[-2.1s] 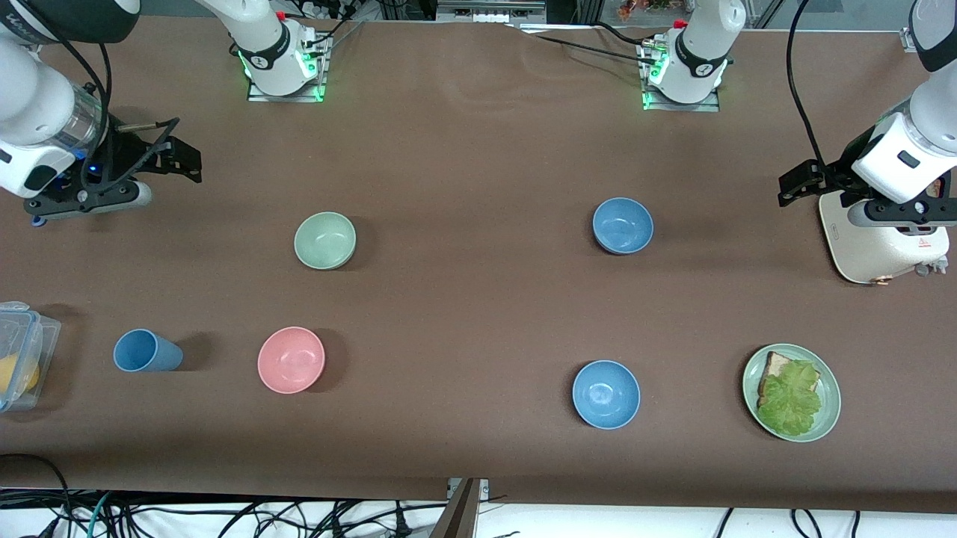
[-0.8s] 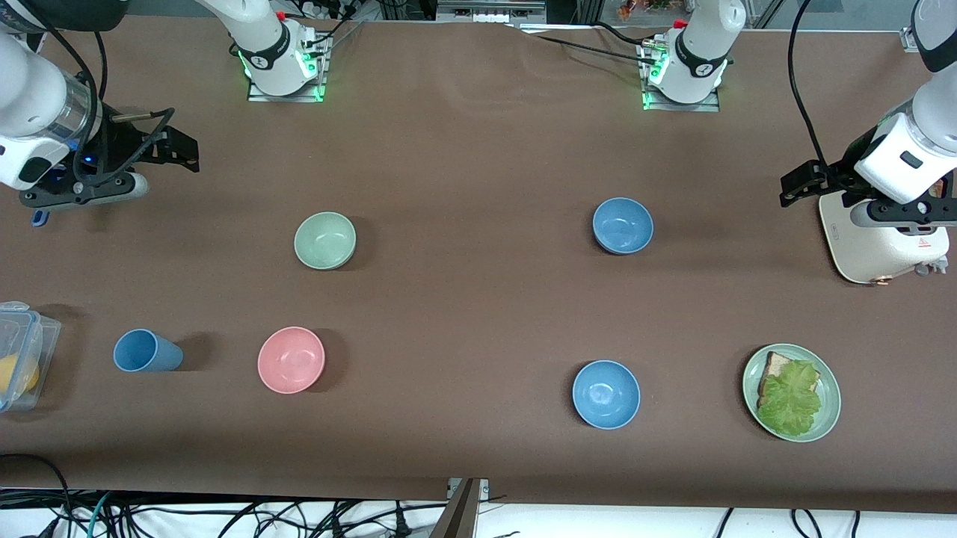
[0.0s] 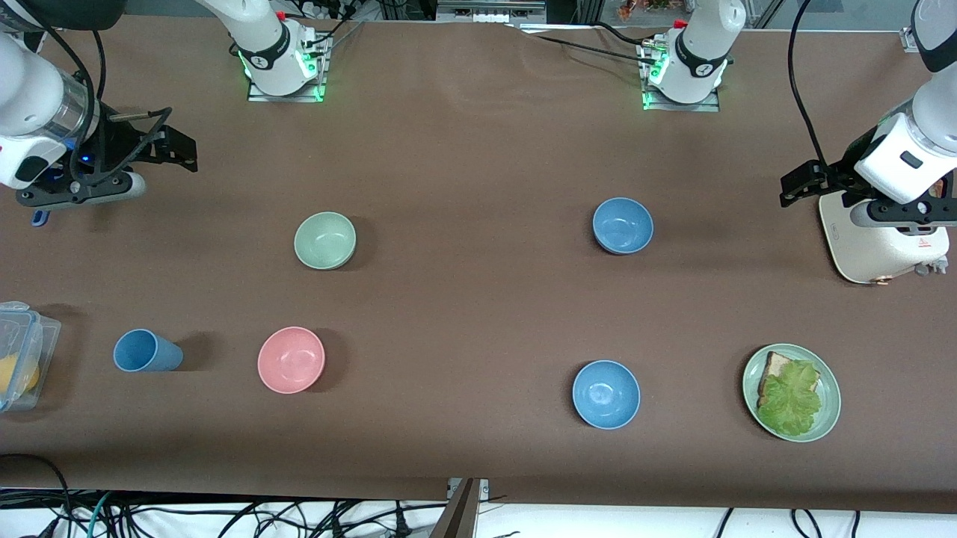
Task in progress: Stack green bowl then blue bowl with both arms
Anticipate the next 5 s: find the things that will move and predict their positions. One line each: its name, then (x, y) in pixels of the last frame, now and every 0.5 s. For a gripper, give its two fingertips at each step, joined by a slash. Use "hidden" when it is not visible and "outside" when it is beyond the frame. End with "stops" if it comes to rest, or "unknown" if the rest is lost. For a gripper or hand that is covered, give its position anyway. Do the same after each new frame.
green bowl: (325, 241) (325, 241) (325, 241) (325, 241) (325, 241) (325, 241) (326, 241) (329, 241) (343, 243) (451, 258) (509, 260)
robot's right gripper: (135, 175)/(193, 167) (135, 175)/(193, 167) (135, 175)/(193, 167) (136, 175)/(193, 166) (183, 207)/(233, 198) (242, 237)/(283, 231) (271, 245)/(309, 239) (298, 246)/(315, 244) (313, 245)/(315, 245) (416, 257)/(418, 257) (480, 255)/(481, 255)

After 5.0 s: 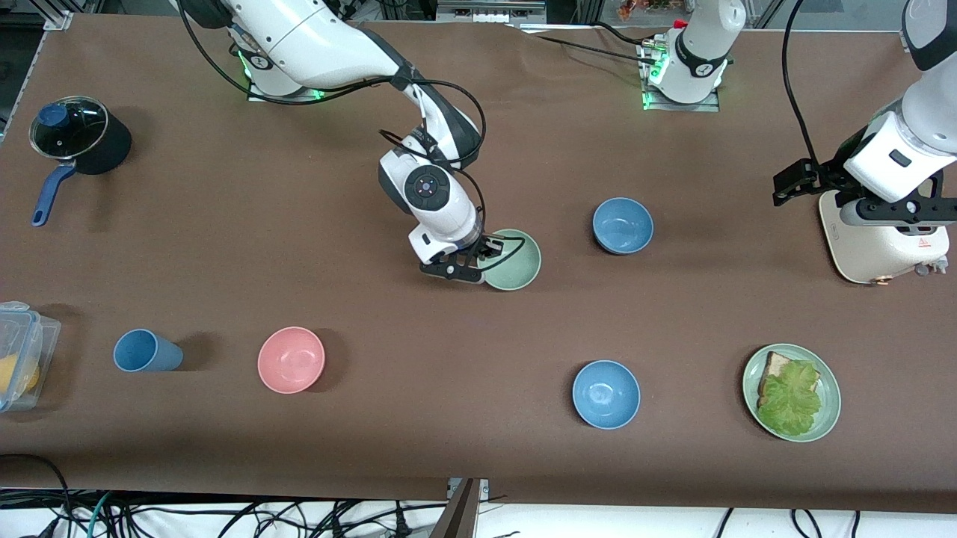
robot's left gripper: (777, 200)/(834, 200) (777, 200)/(834, 200) (777, 200)/(834, 200) (777, 200)/(834, 200) (777, 200)/(834, 200) (777, 200)/(834, 200) (777, 200)/(834, 200) (777, 200)/(834, 200) (766, 195)/(822, 197) (681, 226)/(730, 235) (636, 272)/(679, 282)
robot's right gripper: (480, 255)/(481, 255) (476, 260)/(493, 263) (406, 284)/(448, 294) (282, 254)/(332, 260) (155, 209)/(207, 208) (144, 184)/(198, 181) (139, 186)/(196, 183) (135, 187)/(192, 183) (120, 187)/(179, 184) stops

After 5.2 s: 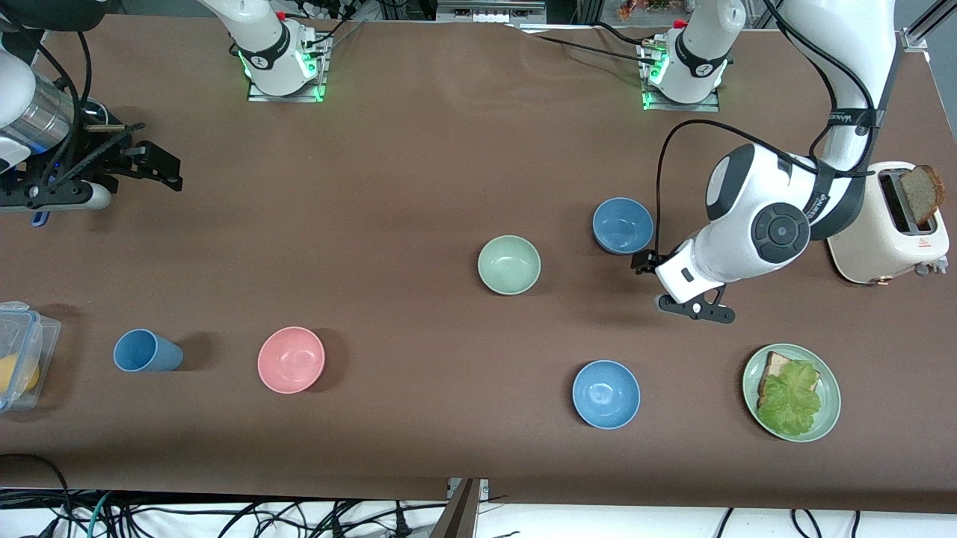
blue bowl: (622, 226) (622, 226) (622, 226) (620, 224) (614, 228) (559, 235) (515, 249) (509, 259) stops
robot's left gripper: (639, 269)/(683, 278) (632, 236)/(672, 247) (631, 230)/(654, 241) (640, 235)/(649, 240) (646, 243)/(649, 244) (598, 246)/(600, 247) (535, 255)/(537, 255) (540, 266)/(542, 266) (529, 265)/(552, 271) (578, 264)/(626, 270) (670, 225)/(725, 225)

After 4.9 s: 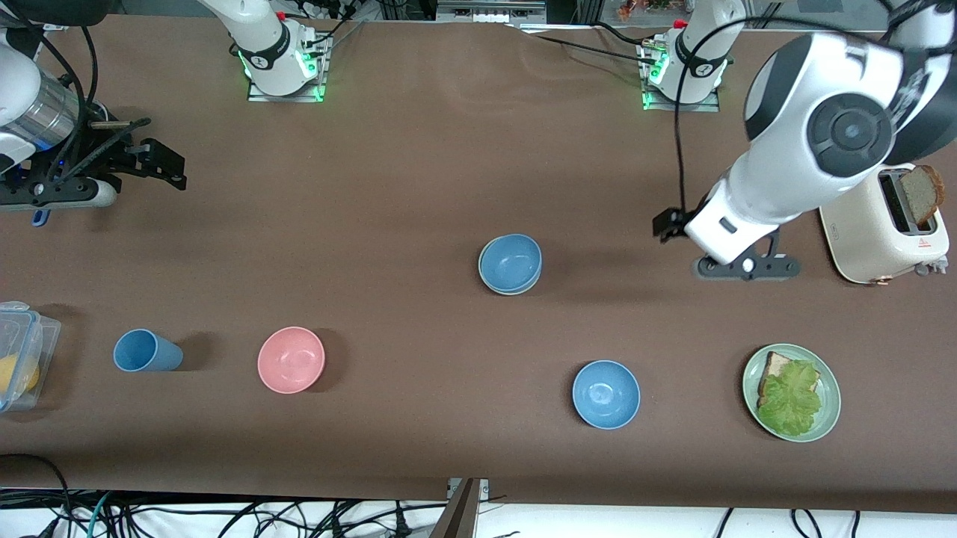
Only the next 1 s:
robot's left gripper: (662, 238)/(716, 238) (730, 196)/(787, 201) (757, 192)/(813, 195)

